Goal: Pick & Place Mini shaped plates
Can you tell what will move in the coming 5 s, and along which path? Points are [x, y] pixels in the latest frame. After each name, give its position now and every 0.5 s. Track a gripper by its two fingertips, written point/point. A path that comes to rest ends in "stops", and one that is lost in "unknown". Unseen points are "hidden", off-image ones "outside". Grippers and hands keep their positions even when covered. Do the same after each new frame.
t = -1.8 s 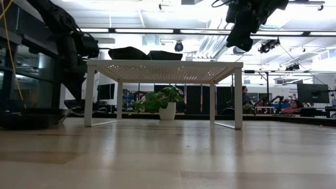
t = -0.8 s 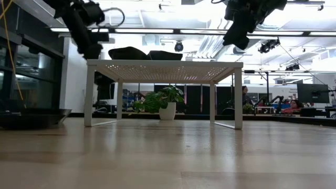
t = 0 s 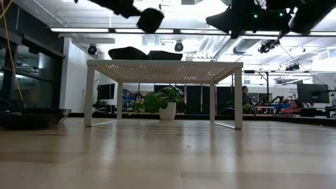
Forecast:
black leaf-shaped mini plate: [151, 20] [163, 14] [176, 8] [181, 5] [181, 4] [182, 3] [182, 4] [181, 5] [181, 9] [180, 13] [169, 16]
robot's left gripper: [139, 17]/[139, 17] [158, 2]/[158, 2] [166, 1]/[166, 1] [167, 1]/[167, 1] [167, 0]/[167, 0] outside outside outside [170, 2]/[170, 2] [168, 5]/[168, 5] [162, 7]/[162, 7]
robot's right gripper: [204, 20]/[205, 23] [201, 11]/[203, 13] [192, 5]/[195, 7] [188, 6]/[192, 8] [190, 5]/[191, 6] [191, 3]/[191, 3] [191, 4]/[191, 4] [191, 4]/[191, 5] [188, 0]/[191, 4] outside/[191, 3] outside

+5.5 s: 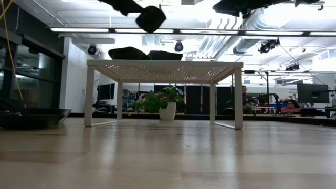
black leaf-shaped mini plate: [151, 19] [136, 20] [127, 26] [113, 20] [118, 25] [121, 32] [123, 39] [126, 45] [126, 50] [127, 52] [127, 53]
robot's left gripper: [142, 12]/[142, 12] [129, 15]/[129, 15] [124, 19]/[124, 19] [116, 12]/[116, 12] [120, 24]/[120, 24] [132, 27]/[132, 27] [134, 38]/[134, 38] [138, 40]/[138, 40] [137, 45]/[137, 45] [137, 47]/[136, 46] [127, 49]/[125, 48]
robot's right gripper: [210, 7]/[213, 10] [214, 18]/[216, 21] [214, 22]/[216, 25] [218, 31]/[219, 34] [220, 30]/[219, 34] [224, 37]/[223, 41] [228, 43]/[226, 46] [228, 43]/[226, 46] [228, 43]/[226, 46] [229, 50]/[227, 53] [229, 53]/[227, 56]

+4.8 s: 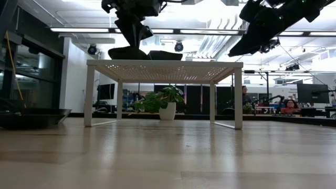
black square mini plate: [47, 116] [47, 116] [47, 116] [47, 116] [47, 116] [47, 116] [47, 116] [47, 116] [47, 115] [50, 110] [55, 90]
robot's left gripper: [136, 49]/[134, 47] [115, 45]/[113, 44] [88, 60]/[86, 58] [63, 92]/[60, 91] [75, 96]/[72, 96] [66, 101]/[61, 101] [60, 105]/[55, 106] [54, 111]/[49, 113] [52, 112]/[51, 112] [56, 106]/[56, 106] [60, 83]/[60, 83]
robot's right gripper: [229, 53]/[227, 56] [229, 52]/[227, 56] [237, 54]/[234, 57] [243, 41]/[240, 45] [245, 38]/[241, 43] stops

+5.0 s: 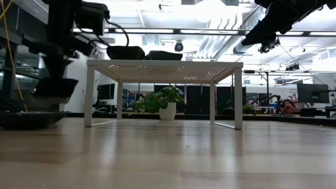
black square mini plate: [55, 90] [89, 60] [107, 42] [127, 32] [148, 22] [167, 14] [173, 12] [175, 12] [176, 12] [176, 12] [181, 14]
robot's left gripper: [60, 83]/[60, 83] [89, 56]/[89, 56] [101, 43]/[101, 43] [119, 1]/[119, 1] outside [152, 9]/[152, 9] [159, 8]/[159, 8] [162, 7]/[162, 7] [162, 7]/[162, 7] [162, 7]/[162, 7] [167, 8]/[167, 8]
robot's right gripper: [245, 38]/[241, 44] [245, 38]/[241, 44] [243, 40]/[240, 45] [226, 13]/[227, 18] [221, 11]/[222, 15] outside/[199, 4] [186, 5]/[190, 12] [186, 5]/[190, 12] [186, 7]/[190, 14] [188, 10]/[191, 15] [190, 13]/[191, 14]

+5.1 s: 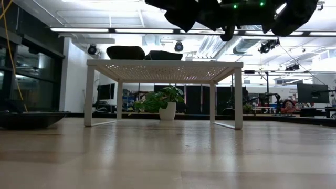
black square mini plate: [182, 15] [182, 13] [180, 14] [175, 20] [176, 15] [180, 12] [167, 33] [164, 41] [164, 47] [164, 51] [165, 53]
robot's left gripper: [168, 10]/[168, 10] [170, 8]/[173, 9] outside/[174, 7] outside outside outside outside/[112, 3] [102, 9]/[102, 19] [100, 13]/[99, 24] [98, 14]/[97, 25] [97, 15]/[96, 26]
robot's right gripper: [191, 14]/[191, 14] [190, 14]/[191, 14] [188, 16]/[188, 16] [185, 26]/[185, 26] [178, 22]/[178, 22] [184, 9]/[184, 9] [174, 39]/[174, 39] [171, 44]/[171, 44] [170, 49]/[170, 49] [173, 59]/[173, 59] [169, 51]/[172, 56]

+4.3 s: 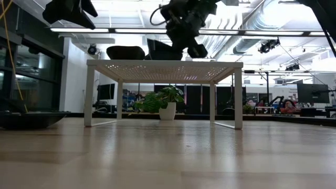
robot's left gripper: [99, 13]/[98, 24] [98, 14]/[97, 25] [97, 16]/[96, 26] [95, 18]/[95, 28] [94, 20]/[94, 29] [83, 31]/[78, 38] [63, 47]/[45, 46] [36, 83]/[10, 82] [27, 104]/outside [26, 111]/[1, 115] [21, 115]/[4, 118]
robot's right gripper: [170, 53]/[170, 53] [169, 55]/[170, 57] [172, 38]/[176, 46] [185, 16]/[188, 24] outside outside/[249, 5] [267, 12]/[263, 20] [271, 13]/[266, 22] [272, 16]/[267, 24] [272, 17]/[268, 26] [273, 19]/[268, 27]

